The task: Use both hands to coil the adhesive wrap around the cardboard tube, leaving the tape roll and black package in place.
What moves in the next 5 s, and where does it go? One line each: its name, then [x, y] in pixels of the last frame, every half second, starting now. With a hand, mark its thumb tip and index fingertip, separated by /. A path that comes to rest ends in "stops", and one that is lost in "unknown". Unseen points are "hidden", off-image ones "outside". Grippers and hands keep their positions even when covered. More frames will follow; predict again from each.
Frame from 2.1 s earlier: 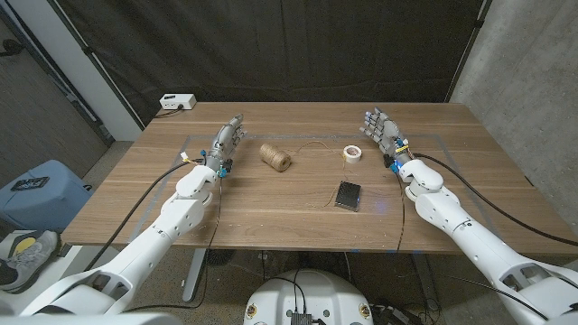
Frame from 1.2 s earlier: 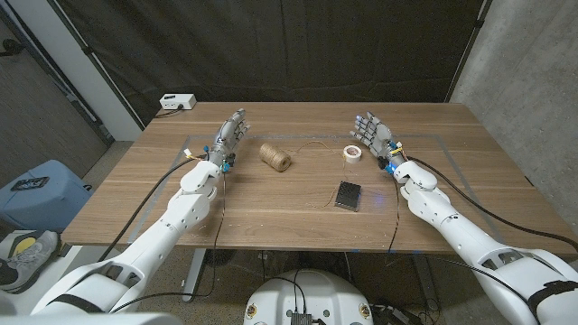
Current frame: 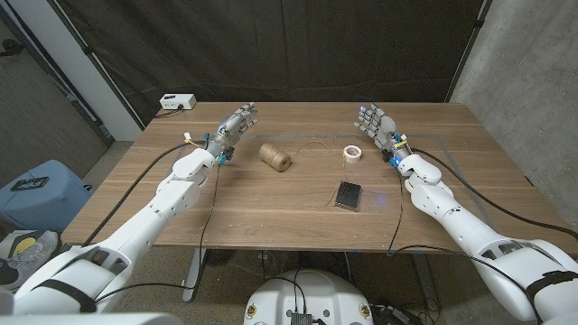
left hand: [251, 115]/[254, 103] [253, 113]/[258, 101] [256, 113]/[261, 103] [257, 116]/[263, 104] [257, 119]/[266, 106] [258, 123]/[269, 108] [258, 124]/[270, 109] [257, 126]/[272, 111] [256, 128]/[273, 113] [253, 129]/[272, 115] [250, 132]/[271, 117]
right hand: [355, 124]/[361, 107] [355, 123]/[361, 106] [355, 122]/[362, 105] [354, 120]/[363, 104] [356, 119]/[364, 103] [358, 119]/[366, 102] [360, 117]/[368, 102] [361, 117]/[369, 101] stops

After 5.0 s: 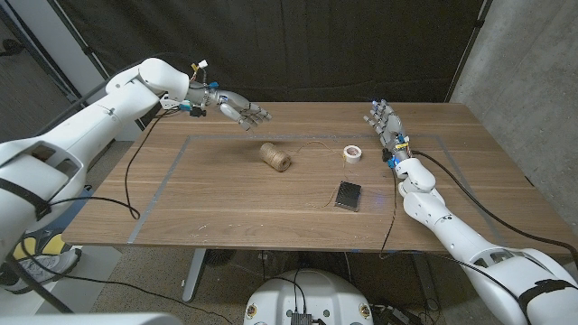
left hand: [250, 132]/[271, 117] [250, 135]/[273, 121] [250, 139]/[274, 125] [250, 144]/[275, 129] [250, 146]/[275, 132] [250, 149]/[276, 134] [251, 152]/[278, 138] [253, 155]/[280, 141] [255, 157]/[281, 145] [256, 161]/[283, 147] [259, 163]/[286, 151]
right hand: [364, 116]/[373, 102] [367, 118]/[378, 103] [371, 119]/[382, 104] [373, 119]/[385, 105] [375, 120]/[388, 106] [378, 121]/[392, 106] [379, 121]/[394, 107] [381, 122]/[395, 108] [382, 124]/[397, 110] stops

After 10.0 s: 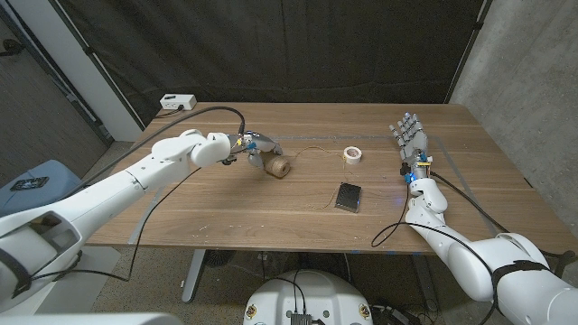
spool of brown twine: [275, 163] [275, 162] [275, 159] [277, 155] [278, 151] [279, 147] [280, 144] [281, 140] [284, 136] [287, 132] [288, 127]
left hand: [263, 167]/[282, 153] [263, 165]/[282, 151] [264, 163]/[283, 149] [265, 160]/[284, 144] [266, 156]/[284, 140] [267, 153]/[286, 136] [268, 150]/[287, 132] [270, 146]/[289, 128] [273, 142]/[291, 125] [276, 138]/[294, 120] [278, 135]/[296, 116]
right hand: [390, 126]/[407, 114] [390, 126]/[407, 114] [390, 126]/[406, 115] [387, 130]/[402, 117] [383, 134]/[398, 119] [381, 128]/[396, 113] [380, 123]/[393, 106] [378, 118]/[390, 101] [373, 119]/[383, 101] [369, 120]/[376, 103] [362, 121]/[367, 104]

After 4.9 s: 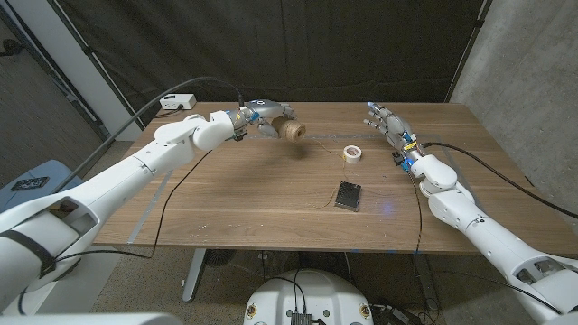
spool of brown twine: [288, 128] [290, 124] [292, 120] [297, 115] [299, 112] [300, 110] [301, 107] [303, 105] [304, 104] [305, 101] [306, 97]
left hand: [277, 135]/[295, 116] [279, 131]/[297, 113] [282, 128]/[300, 109] [286, 123]/[303, 103] [288, 120]/[306, 101] [289, 118]/[307, 99] [290, 116]/[308, 97] [292, 114]/[310, 95] [293, 113]/[311, 94] [294, 110]/[312, 91] [295, 106]/[312, 87]
right hand: [364, 121]/[369, 104] [355, 122]/[358, 104] [348, 122]/[350, 105] [346, 123]/[346, 106] [343, 124]/[342, 106] [339, 126]/[337, 109] [336, 128]/[333, 112] [333, 131]/[330, 115] [331, 132]/[328, 115] [329, 130]/[325, 114] [328, 127]/[323, 112]

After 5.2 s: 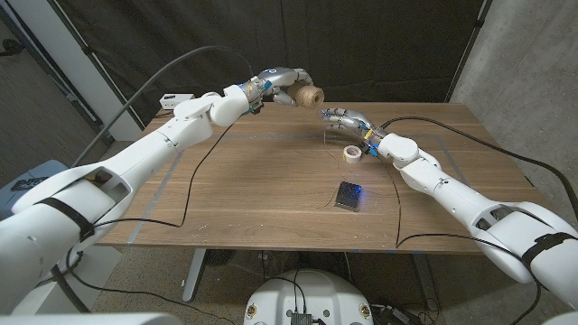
robot's right hand: [321, 114] [321, 112] [320, 113] [319, 113] [316, 115] [315, 116] [314, 118] stops

